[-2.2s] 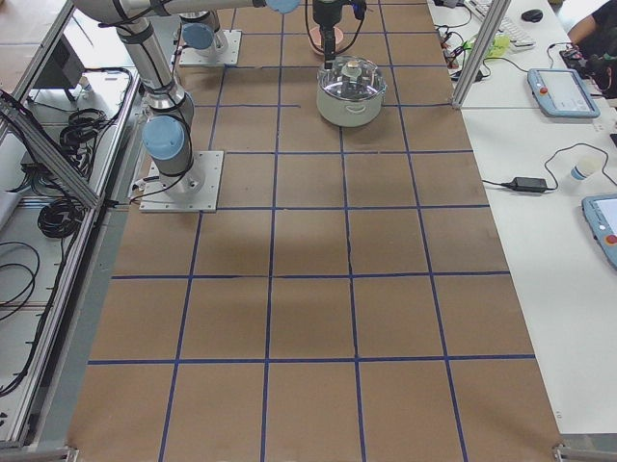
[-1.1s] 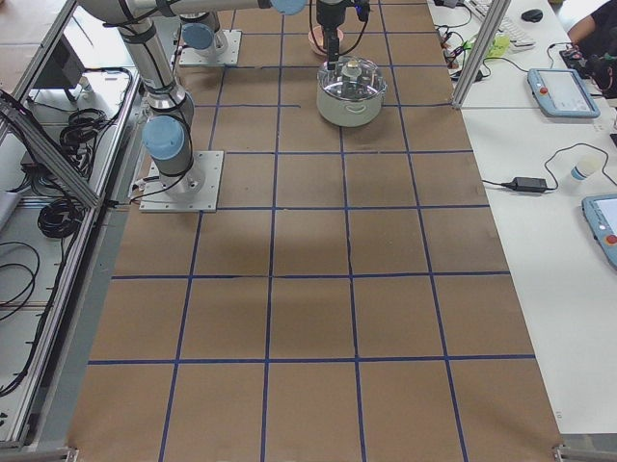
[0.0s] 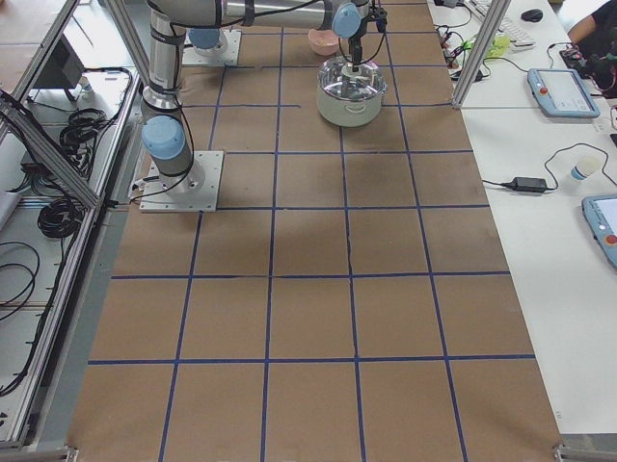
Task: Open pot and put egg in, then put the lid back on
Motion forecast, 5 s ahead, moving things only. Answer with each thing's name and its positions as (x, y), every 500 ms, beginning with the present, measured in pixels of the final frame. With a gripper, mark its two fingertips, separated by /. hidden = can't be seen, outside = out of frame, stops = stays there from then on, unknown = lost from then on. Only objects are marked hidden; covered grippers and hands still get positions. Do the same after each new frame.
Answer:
robot's left gripper: outside/(313, 8) (326, 9)/(313, 17) (328, 19)/(312, 27) (329, 25)/(313, 31) (328, 25)/(312, 31) (328, 27)/(312, 33) (332, 31)/(314, 36) (334, 34)/(316, 38) (335, 37)/(317, 40) stops
robot's right gripper: (353, 57)/(356, 72) (353, 59)/(356, 75) (354, 59)/(357, 75) (354, 62)/(356, 78) (353, 67)/(355, 79) (353, 69)/(355, 78) (354, 71)/(355, 76) (354, 70)/(355, 73) (355, 68)/(355, 69) (357, 60)/(357, 61) (352, 50)/(352, 50)

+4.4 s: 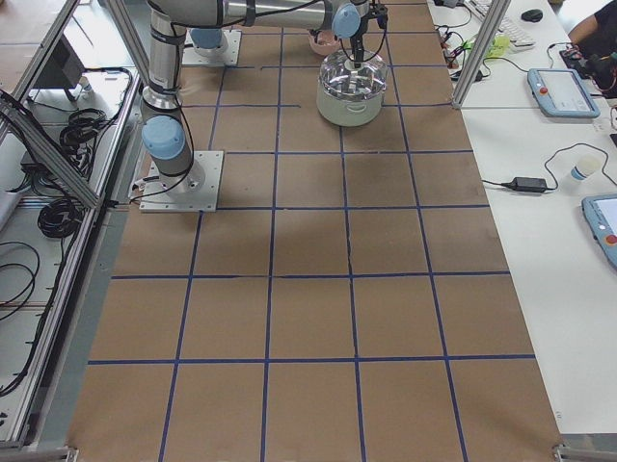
glass pot lid: (354, 70) (346, 71) (338, 72) (333, 72) stops
robot's left gripper: (334, 41)/(316, 43) (335, 41)/(317, 44) (334, 42)/(317, 45) (333, 45)/(319, 47) (331, 46)/(322, 48) (332, 46)/(323, 47) (334, 41)/(325, 43) (335, 29)/(327, 33) (343, 24)/(335, 29) (351, 26)/(345, 32) (365, 42)/(360, 49)
robot's right gripper: (357, 62)/(357, 62) (352, 50)/(352, 50) (343, 57)/(343, 58) (338, 61)/(338, 62) stops

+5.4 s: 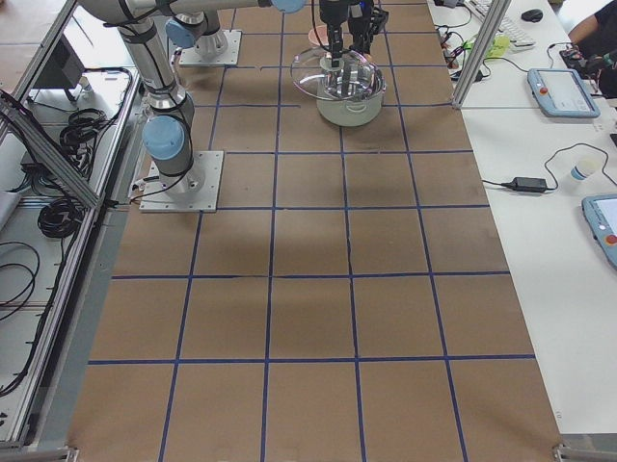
glass pot lid: (330, 73) (329, 72) (329, 72) (329, 71) (329, 71) (329, 71) (338, 75) (346, 76) (352, 75) stops
brown egg: (366, 58) (362, 63) (357, 69) (354, 74) (354, 78) (355, 82) stops
robot's left gripper: (368, 55)/(363, 63) (363, 68)/(357, 76) (360, 71)/(355, 79) (357, 73)/(352, 81) (356, 73)/(350, 82) (361, 61)/(351, 76) (358, 30)/(350, 44) outside/(332, 4) outside stops
robot's right gripper: (335, 62)/(335, 63) (334, 62)/(335, 63) (334, 61)/(334, 62) (333, 61)/(333, 61) (333, 61)/(333, 61) (333, 61)/(333, 61) (339, 63)/(339, 64) (350, 70)/(350, 70) (353, 68)/(354, 69) (358, 66)/(358, 67) (360, 66)/(360, 67)

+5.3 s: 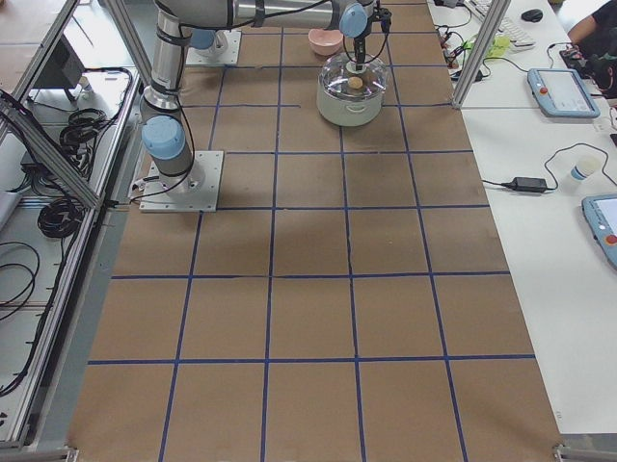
robot's right gripper: (358, 67)/(358, 67) (357, 69)/(357, 69) (356, 70)/(356, 70) (356, 70)/(356, 71) (355, 70)/(355, 71) (355, 71)/(355, 71) (354, 71)/(354, 72) (353, 70)/(354, 75) (350, 48)/(351, 64) (339, 40)/(340, 56) (327, 50)/(329, 69)

